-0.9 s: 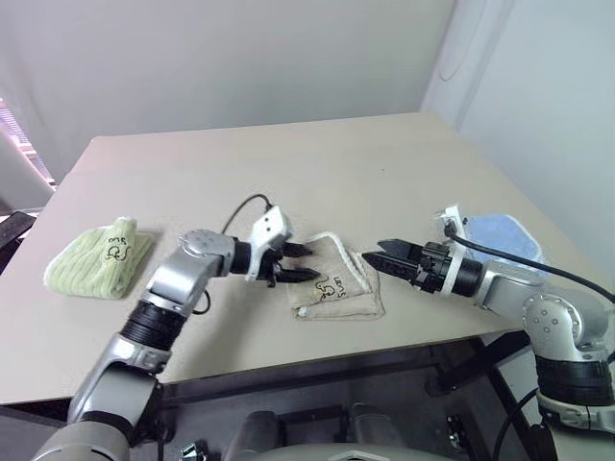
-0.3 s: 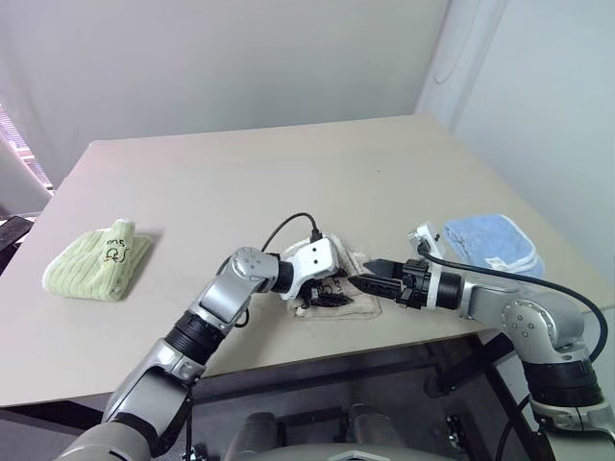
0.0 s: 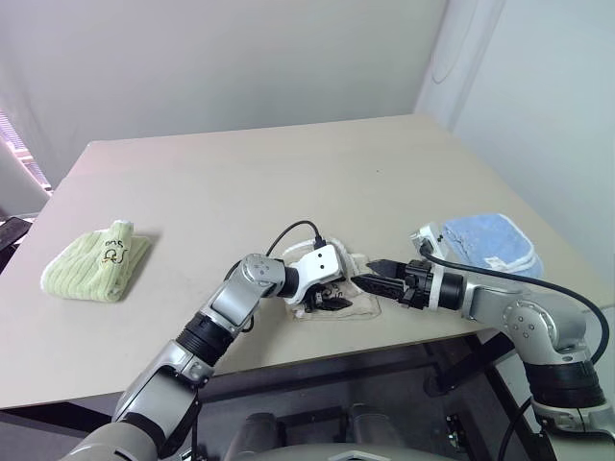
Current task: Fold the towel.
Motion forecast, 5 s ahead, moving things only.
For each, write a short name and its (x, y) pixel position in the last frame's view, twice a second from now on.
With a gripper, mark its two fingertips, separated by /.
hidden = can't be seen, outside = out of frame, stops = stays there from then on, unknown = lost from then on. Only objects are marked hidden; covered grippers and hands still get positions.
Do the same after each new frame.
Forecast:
beige towel: (332, 281) (332, 283) (332, 286) (332, 287) (332, 287) (332, 287) (332, 287) (332, 287) (332, 287) (327, 287) (318, 285)
left gripper: (353, 303)/(346, 279) (344, 293)/(342, 285) (348, 292)/(346, 282) (357, 311)/(354, 288) (346, 282)/(342, 260) (308, 256)/(307, 253) (317, 291)/(316, 288) (312, 290)/(311, 288) (292, 297)/(291, 294) (289, 302)/(288, 299) (295, 301)/(294, 298)
right gripper: (351, 279)/(366, 264) (356, 275)/(372, 261) (359, 269)/(376, 256) (363, 270)/(380, 257) (360, 261)/(374, 251) (344, 253)/(346, 249) (337, 286)/(339, 283) (344, 284)/(347, 275) (375, 276)/(366, 268) (367, 292)/(355, 285) (352, 289)/(342, 283)

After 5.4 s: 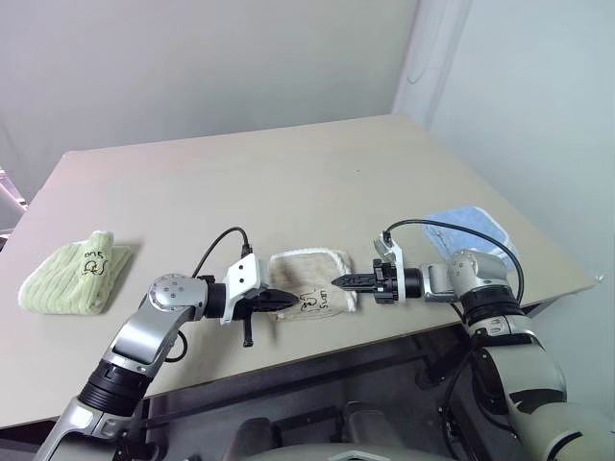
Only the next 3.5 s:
beige towel: (311, 284) (390, 238) (488, 181) (487, 229) (501, 231) (505, 235) (492, 229) (519, 236)
left gripper: (299, 301)/(298, 298) (302, 294)/(301, 291) (304, 285)/(303, 282) (313, 285)/(312, 282) (312, 286)/(311, 283) (308, 282)/(307, 279) (287, 263)/(286, 260) (258, 272)/(258, 269)
right gripper: (339, 287)/(332, 281) (410, 243)/(405, 236) (499, 188)/(498, 180) (487, 251)/(487, 242) (504, 258)/(505, 250) (508, 277)/(512, 240) (440, 274)/(432, 263) (361, 265)/(381, 232)

